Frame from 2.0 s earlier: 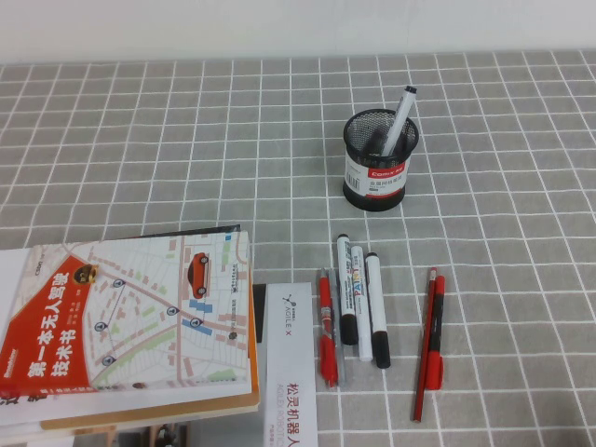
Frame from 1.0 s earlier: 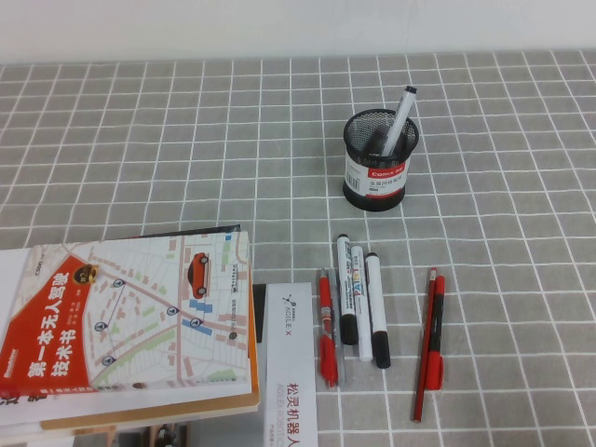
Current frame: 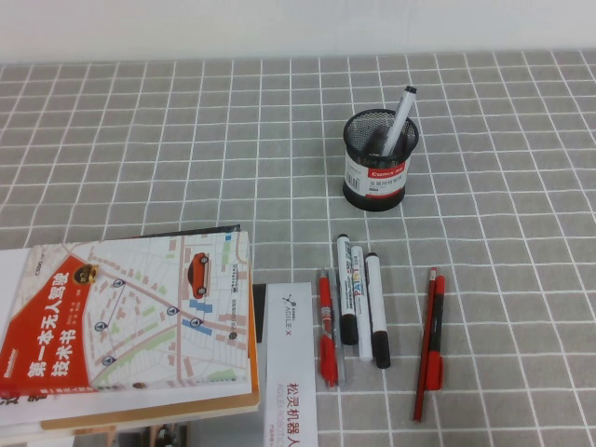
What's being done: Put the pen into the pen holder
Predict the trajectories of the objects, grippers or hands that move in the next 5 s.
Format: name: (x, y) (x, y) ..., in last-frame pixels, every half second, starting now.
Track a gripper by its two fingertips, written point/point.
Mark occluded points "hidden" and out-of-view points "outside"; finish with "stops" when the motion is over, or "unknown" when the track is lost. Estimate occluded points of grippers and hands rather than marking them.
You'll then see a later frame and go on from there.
red and black pen: (436, 332) (436, 332) (436, 332) (436, 332) (436, 332) (438, 333) (449, 334) (443, 332) (438, 330) (438, 330) (425, 304)
dark red pencil: (425, 344) (425, 344) (425, 344) (425, 344) (425, 344) (424, 343) (418, 343) (414, 342) (411, 341) (411, 341) (396, 340)
robot's right gripper: outside outside (543, 291)/(543, 291) (444, 282)/(444, 282) (444, 291)/(452, 289) (438, 310)/(463, 306) (441, 305)/(444, 305) (443, 236)/(443, 236) (480, 280)/(480, 280) (427, 321)/(452, 313) (428, 316)/(434, 314)

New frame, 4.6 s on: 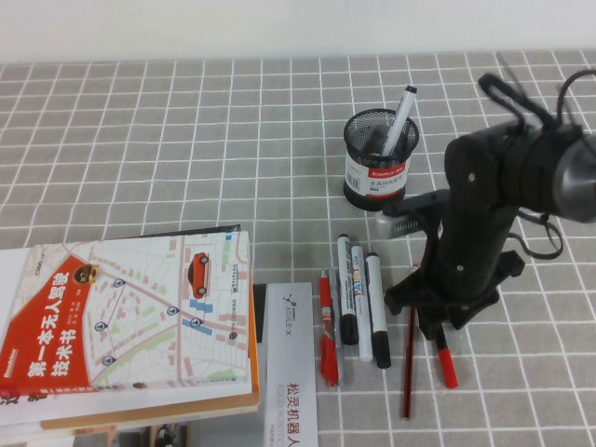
red and black pen: (438, 330) (422, 297) (438, 153) (424, 73) (378, 99) (362, 141) (365, 159) stops
dark red pencil: (411, 341) (392, 340) stops
robot's right gripper: (428, 329)/(450, 322) (417, 294)/(422, 293) (463, 139)/(469, 138) (388, 81)/(394, 79) (369, 86)/(393, 80) (438, 54)/(439, 53) (535, 139)/(535, 139) outside outside outside outside

